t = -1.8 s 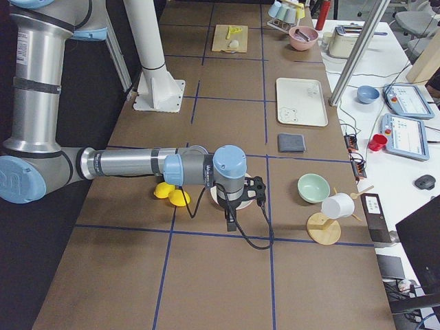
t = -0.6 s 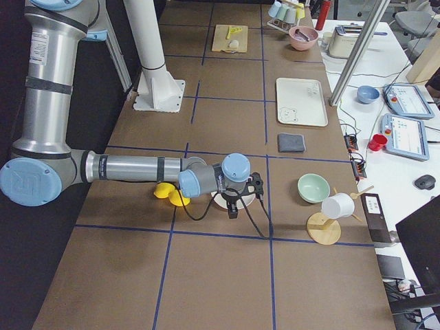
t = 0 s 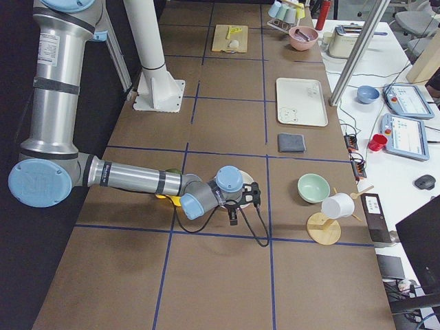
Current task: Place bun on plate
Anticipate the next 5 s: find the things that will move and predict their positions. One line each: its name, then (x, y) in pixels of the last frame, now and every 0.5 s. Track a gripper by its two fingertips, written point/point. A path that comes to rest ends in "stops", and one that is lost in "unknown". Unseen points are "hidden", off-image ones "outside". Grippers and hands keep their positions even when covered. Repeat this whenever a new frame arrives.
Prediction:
round cream plate: (233, 190) (234, 190) (234, 190) (236, 183) (245, 155) (249, 131) (246, 118) (243, 104) (241, 94) stops
left gripper: (234, 224)/(234, 218) (233, 222)/(233, 216) (233, 219)/(233, 214) (235, 210)/(235, 206) (247, 178)/(247, 174) (254, 151)/(254, 148) (249, 138)/(249, 135) (245, 124)/(245, 121) (246, 122)/(246, 119) (262, 150)/(262, 146) (276, 180)/(276, 175)

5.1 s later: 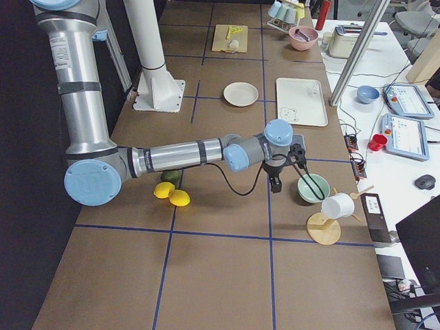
left gripper: (276, 192)/(276, 187) (258, 237)/(257, 231) (250, 250)/(249, 243) (246, 254)/(246, 247) (244, 254)/(244, 248) (241, 255)/(241, 249) (239, 254)/(239, 247) stops
right gripper: outside outside outside outside outside outside outside (245, 27)/(245, 23) (240, 34)/(240, 30) (235, 41)/(235, 37) (232, 46)/(232, 42)

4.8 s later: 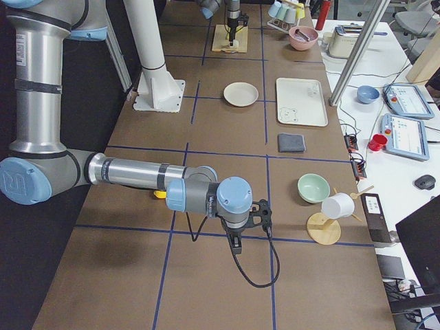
small white bun: (234, 45) (234, 45) (234, 45) (236, 45) (239, 55) (239, 78) (238, 94) stops
right gripper: (232, 46)/(232, 42) (233, 46)/(233, 43) (233, 47)/(233, 43) (236, 47)/(236, 44) (239, 57)/(239, 53) (240, 79)/(240, 76) (239, 93)/(239, 90) (239, 89)/(239, 85) outside outside outside

